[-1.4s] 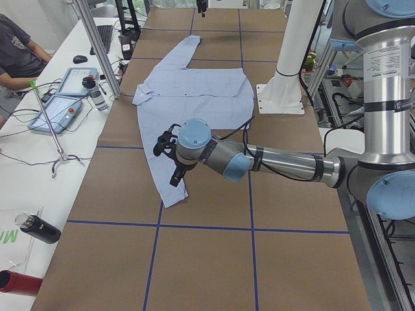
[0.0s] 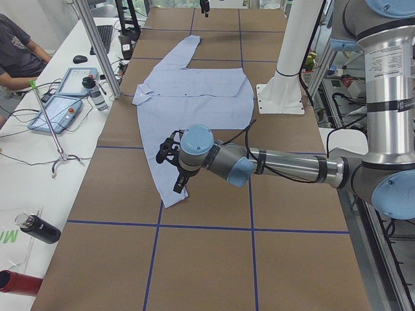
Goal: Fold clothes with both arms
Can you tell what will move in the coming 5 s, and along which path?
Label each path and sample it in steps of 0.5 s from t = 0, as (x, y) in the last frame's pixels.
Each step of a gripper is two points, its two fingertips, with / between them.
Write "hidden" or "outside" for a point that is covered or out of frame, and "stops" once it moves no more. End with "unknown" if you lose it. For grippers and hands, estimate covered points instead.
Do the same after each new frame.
robot's right gripper: (207, 17)/(204, 14) (206, 18)/(203, 14) (202, 22)/(200, 17) (198, 28)/(200, 23) (196, 35)/(200, 30) (197, 38)/(202, 33) (198, 39)/(203, 35) (198, 40)/(202, 36) (199, 39)/(201, 38) (198, 37)/(199, 37) (191, 41)/(192, 41)

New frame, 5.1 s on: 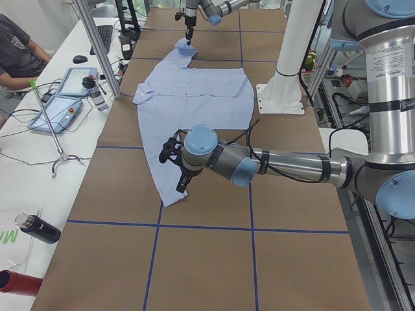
robot's left gripper: (182, 187)/(192, 167) (178, 187)/(189, 167) (166, 189)/(176, 169) (164, 189)/(175, 170) (164, 189)/(175, 169) (164, 189)/(175, 169) (165, 190)/(175, 170) (160, 199)/(171, 179) (157, 202)/(166, 183) (159, 208)/(165, 192) (163, 206)/(167, 194)
robot's right gripper: (189, 45)/(189, 45) (180, 60)/(180, 60) (174, 74)/(175, 74) (173, 83)/(174, 82) (173, 90)/(173, 89) (173, 94)/(174, 94) (175, 98)/(176, 97) (174, 100)/(178, 95) (175, 97)/(180, 91) (178, 92)/(184, 88) (182, 88)/(187, 84)

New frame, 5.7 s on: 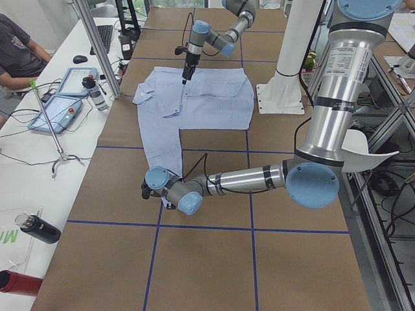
light blue shirt: (185, 111) (185, 111) (185, 111) (185, 111) (185, 110) (187, 107) (189, 104) (191, 101) (193, 99) stops
robot's left gripper: (176, 203)/(177, 190) (179, 203)/(180, 191) (180, 202)/(181, 192) (181, 198)/(182, 194) (181, 182)/(181, 182) (172, 139)/(172, 139) (174, 93)/(174, 93) (181, 68)/(181, 67) (187, 63)/(187, 63) (193, 64)/(192, 63) (196, 65)/(192, 55)
robot's right gripper: (184, 84)/(189, 80) (184, 83)/(189, 79) (185, 82)/(190, 78) (186, 81)/(191, 77) (188, 71)/(192, 68) (188, 56)/(192, 53) (188, 47)/(192, 44) (189, 43)/(192, 40) (189, 43)/(192, 39) (190, 42)/(193, 38) (193, 41)/(197, 38)

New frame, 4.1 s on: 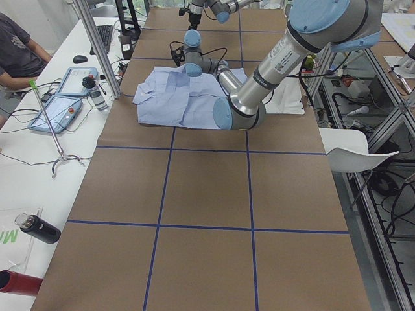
robot's left gripper: (188, 64)/(188, 64) (194, 64)/(193, 61) (197, 64)/(192, 52) (199, 68)/(194, 53) (196, 76)/(191, 61) stops
robot's right gripper: (189, 42)/(193, 39) (191, 41)/(194, 38) (195, 43)/(199, 39) (208, 55)/(214, 53) (230, 67)/(236, 64) (236, 68)/(242, 65) (236, 69)/(242, 66) (237, 69)/(243, 66) (238, 70)/(244, 67) (239, 70)/(243, 68) (240, 69)/(241, 69)

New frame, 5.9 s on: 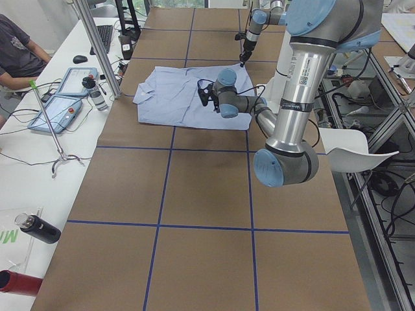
robot's left gripper: (221, 115)/(216, 102) (237, 128)/(231, 116) (244, 130)/(238, 119) (248, 131)/(242, 122) (249, 130)/(243, 122) (247, 124)/(247, 124) (248, 120)/(248, 119) (258, 106)/(258, 106) (251, 97)/(251, 97) (221, 99)/(221, 98) (189, 107)/(189, 106)
robot's right gripper: (242, 66)/(242, 66) (242, 67)/(242, 66) (242, 67)/(242, 66) (242, 67)/(242, 66) (242, 67)/(242, 66) (242, 67)/(242, 67) (242, 66)/(242, 66) (246, 56)/(246, 56) (240, 52)/(240, 52) (217, 52)/(217, 52) (192, 49)/(192, 49)

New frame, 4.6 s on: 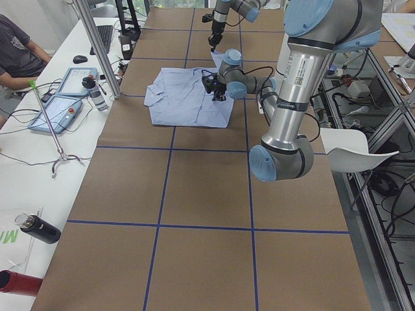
light blue shirt: (191, 95) (187, 95) (183, 95) (180, 95) stops
robot's left gripper: (215, 100)/(215, 99) (186, 108)/(186, 107) (174, 112)/(174, 111) (163, 114)/(163, 114) (155, 118)/(154, 118) (151, 119)/(150, 116) (147, 117)/(145, 111) (153, 116)/(151, 109) stops
robot's right gripper: (213, 52)/(213, 52) (189, 49)/(190, 49) (177, 54)/(178, 54) (170, 58)/(171, 58) (167, 61)/(168, 61) (164, 64)/(166, 63) (161, 61)/(169, 56) (179, 58)/(187, 54) (191, 60)/(199, 58) (195, 64)/(203, 62) (199, 66)/(205, 64)

